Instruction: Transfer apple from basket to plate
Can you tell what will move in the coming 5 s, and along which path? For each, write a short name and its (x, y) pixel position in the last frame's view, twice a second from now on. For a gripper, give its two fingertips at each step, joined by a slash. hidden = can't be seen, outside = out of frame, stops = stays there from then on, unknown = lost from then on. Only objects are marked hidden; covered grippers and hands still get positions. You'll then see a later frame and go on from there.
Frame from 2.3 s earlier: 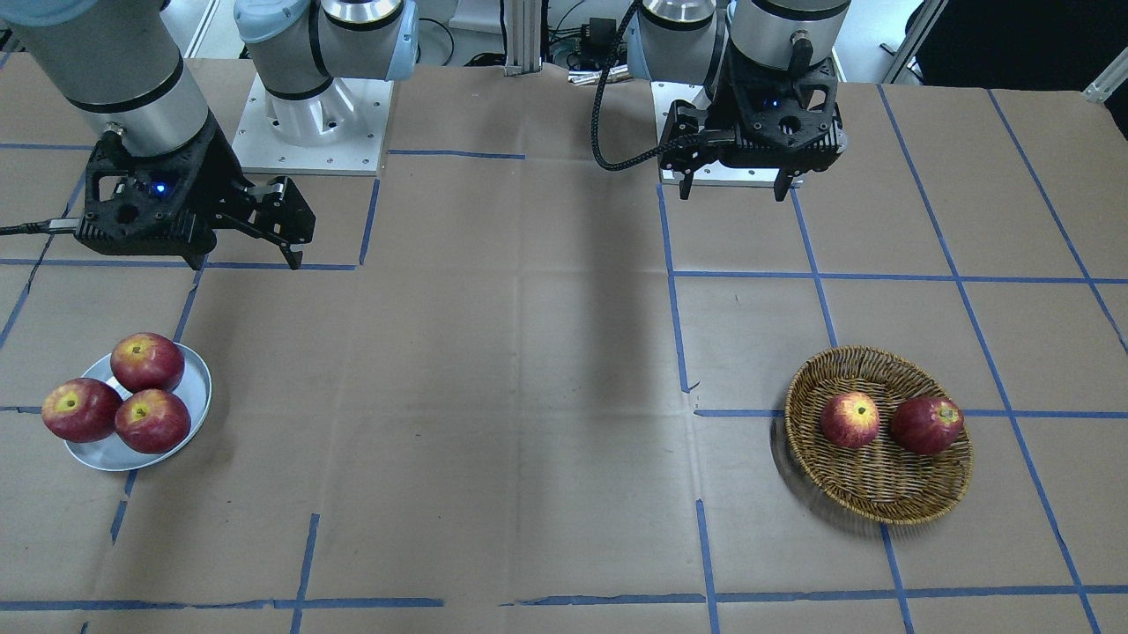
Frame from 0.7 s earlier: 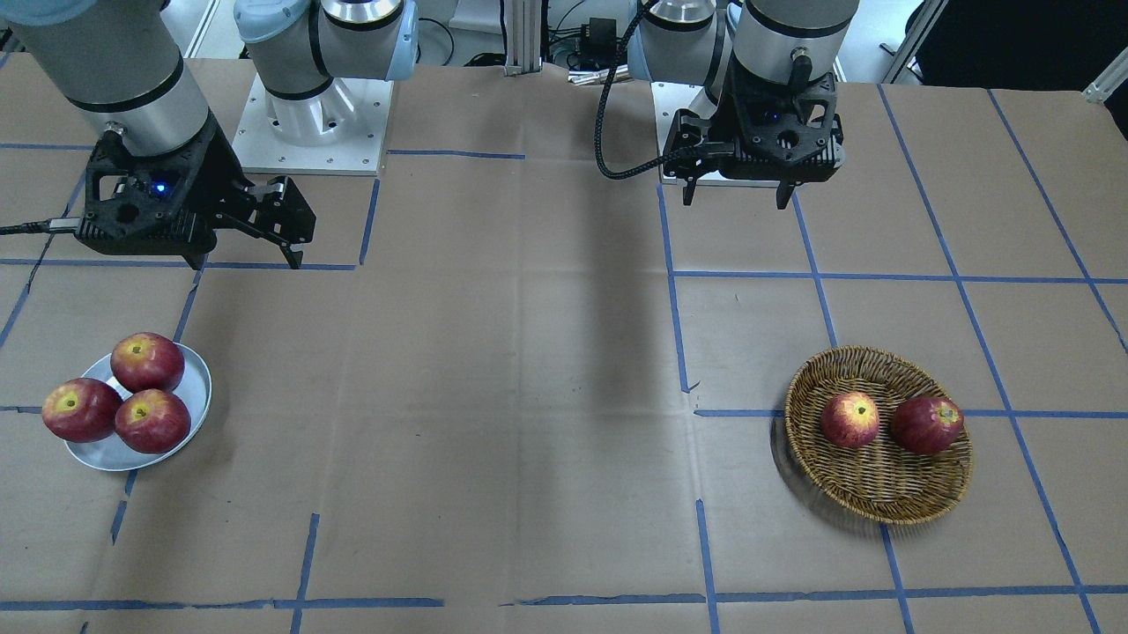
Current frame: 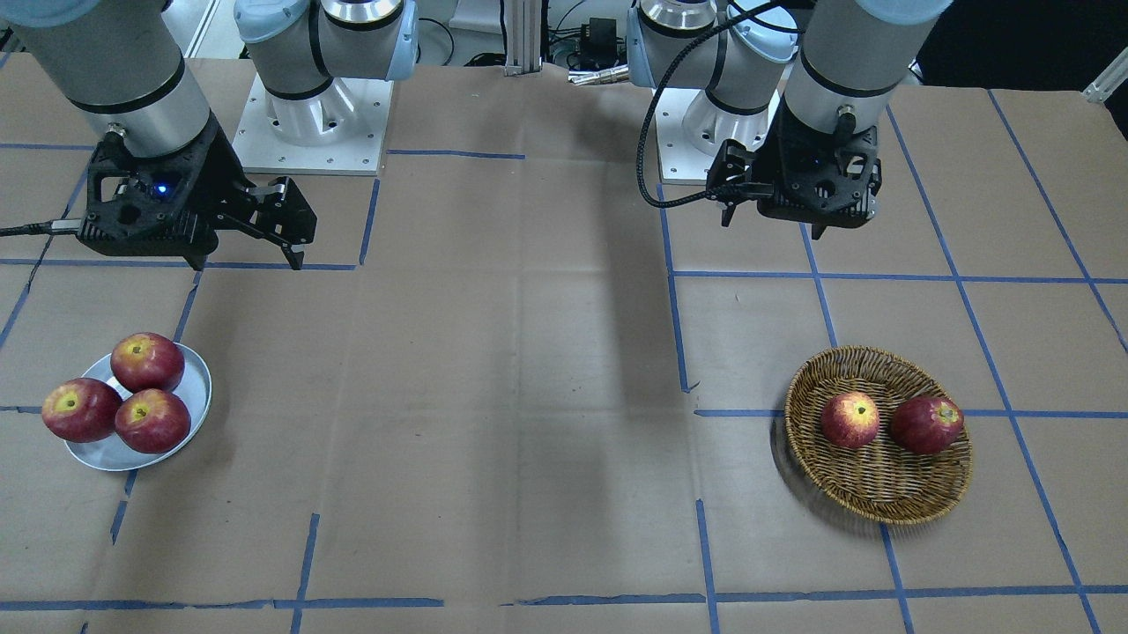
red-yellow apple: (851, 419) (851, 419) (852, 420) (853, 421) (855, 423) (842, 407) (828, 390) (812, 373) (688, 359) (566, 375) (493, 401)
robot's left gripper: (807, 231)/(726, 219) (842, 296)/(766, 285) (887, 372)/(816, 360) (889, 410)/(824, 396) (876, 420)/(815, 407) (866, 424)/(822, 415) (873, 422)/(834, 416) (829, 371)/(787, 369) (676, 341)/(634, 344) (551, 379)/(510, 384) (505, 403)/(466, 405)

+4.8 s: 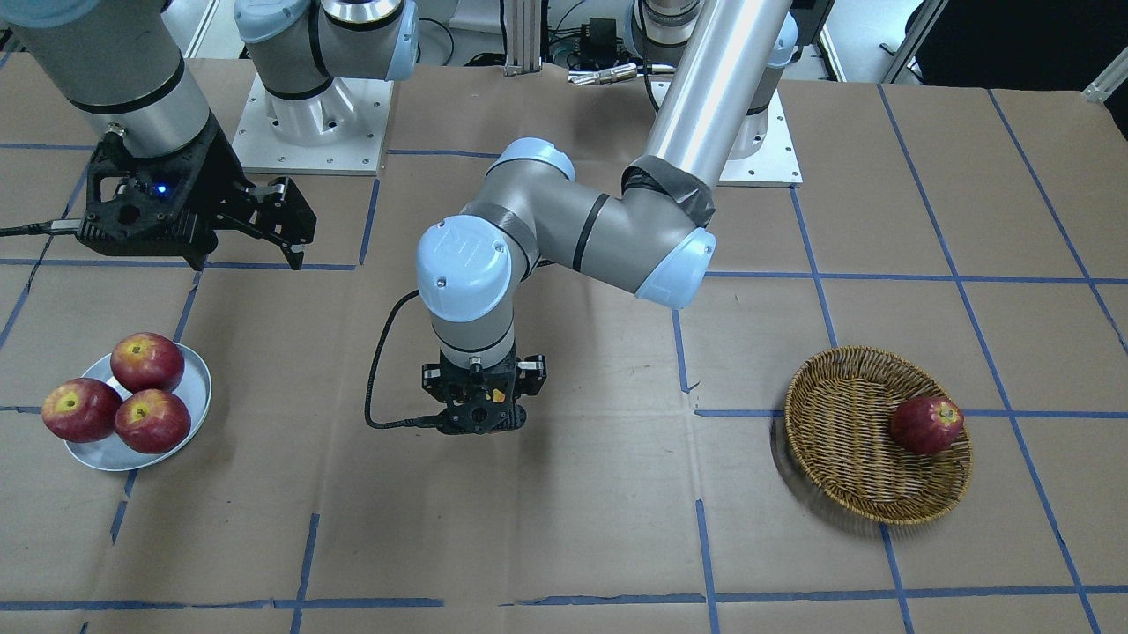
robot's left gripper: (513, 399)/(473, 402) (513, 402)/(475, 404) (521, 402)/(483, 404) (550, 392)/(485, 396) (674, 307)/(596, 307) (740, 202)/(656, 194) (750, 180)/(666, 169) stops
robot's right gripper: (296, 263)/(207, 263) (296, 263)/(208, 263) (296, 263)/(207, 263) (296, 263)/(207, 263) (298, 262)/(209, 263) (333, 276)/(245, 277) (481, 336)/(402, 335) (541, 378)/(472, 376) (541, 403)/(477, 402) (533, 412)/(478, 411) (520, 416)/(480, 415)

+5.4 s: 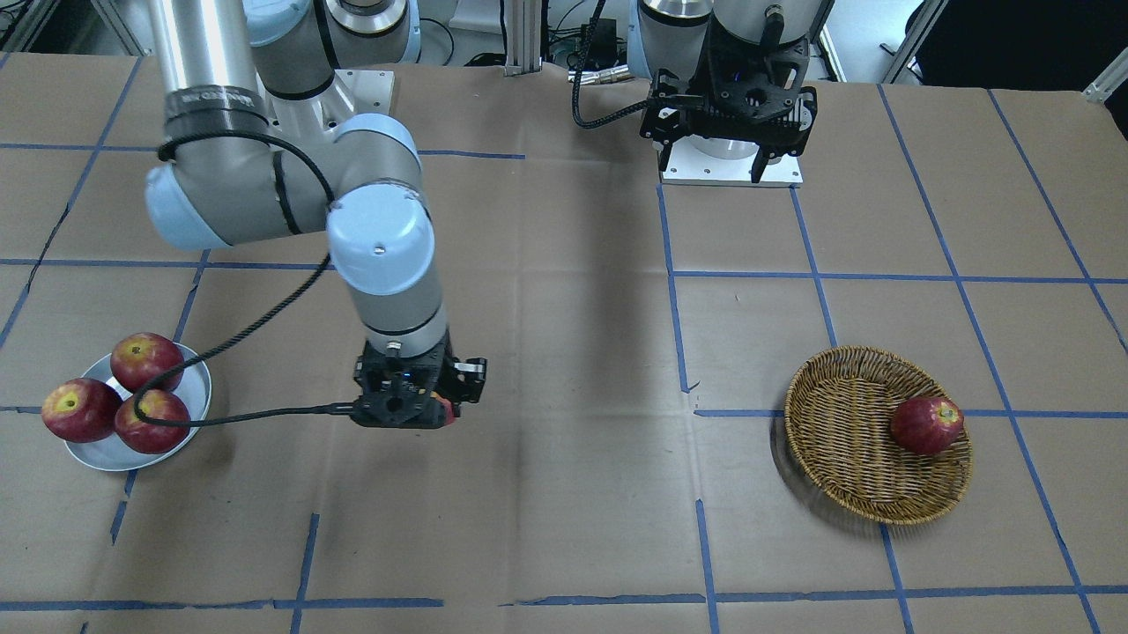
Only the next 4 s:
red-yellow apple: (434, 403) (303, 389) (172, 375) (93, 368) (97, 374) stops
robot's right gripper: (456, 408)/(412, 407) (261, 381)/(210, 384) (140, 366)/(92, 371) (132, 375)/(86, 381) (133, 385)/(88, 391) (136, 388)/(60, 398) (122, 374)/(36, 386) (222, 317)/(133, 325) (300, 258)/(214, 258)

